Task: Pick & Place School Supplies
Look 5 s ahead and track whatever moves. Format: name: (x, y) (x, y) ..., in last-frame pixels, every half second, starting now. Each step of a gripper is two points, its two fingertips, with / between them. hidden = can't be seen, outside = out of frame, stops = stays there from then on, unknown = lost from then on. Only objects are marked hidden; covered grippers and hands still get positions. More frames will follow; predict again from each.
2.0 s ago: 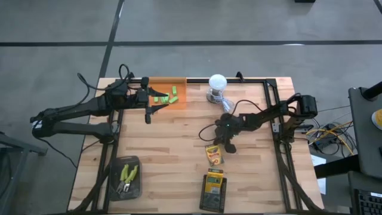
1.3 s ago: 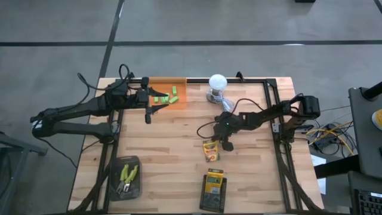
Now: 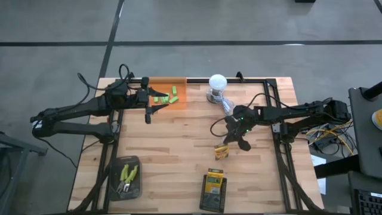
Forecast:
robot's right gripper: (223, 143)/(223, 143) (225, 145)/(225, 145) (227, 149)/(227, 149) (228, 150)/(228, 150) (228, 150)/(228, 150) (228, 150)/(228, 150) (228, 149)/(228, 149) (227, 149)/(227, 149) (228, 150)/(225, 146) (229, 151)/(225, 147) (233, 154)/(229, 150)

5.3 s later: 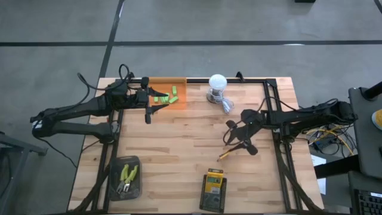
yellow crayon box: (224, 156) (224, 155) (224, 155) (225, 155) (225, 156) (226, 156) (221, 152) (218, 145) (221, 146) (218, 154) (215, 167)
robot's right gripper: (229, 151)/(226, 146) (231, 155)/(227, 150) (231, 154)/(228, 149) (230, 155)/(227, 151) (228, 155)/(226, 152) (228, 155)/(227, 154) (224, 151)/(224, 150) (223, 142)/(222, 141) (225, 142)/(224, 141) (223, 149)/(223, 148) (219, 163)/(219, 162)

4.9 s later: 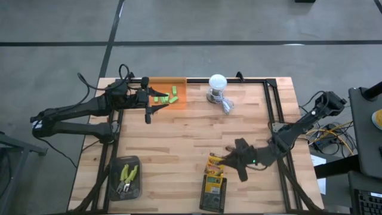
yellow crayon box: (215, 165) (214, 177) (213, 185) stops
robot's right gripper: (219, 161)/(219, 160) (218, 174)/(218, 173) (215, 185)/(215, 184) (215, 188)/(215, 186) (215, 188)/(216, 187) (215, 189)/(216, 185) (215, 185)/(215, 180) (221, 168)/(222, 163) (236, 150)/(236, 145) (241, 144)/(241, 139) (235, 136)/(233, 131)

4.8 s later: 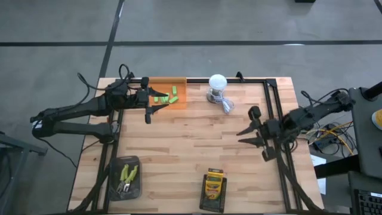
robot's left gripper: (168, 96)/(169, 104) (168, 96)/(169, 104) (168, 96)/(169, 104) (168, 96)/(169, 104) (168, 96)/(169, 104) (168, 96)/(169, 104) (168, 96)/(169, 105) (166, 94)/(168, 103) (156, 97)/(158, 105) (150, 108)/(150, 116) (148, 119)/(146, 127)
robot's right gripper: (238, 141)/(237, 137) (231, 126)/(230, 122) (238, 117)/(238, 113) (241, 124)/(241, 120) (239, 129)/(239, 125) stops

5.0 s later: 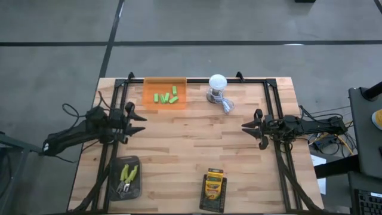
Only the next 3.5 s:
robot's left gripper: (148, 119)/(146, 127) (151, 125)/(149, 132) (154, 128)/(153, 134) stops

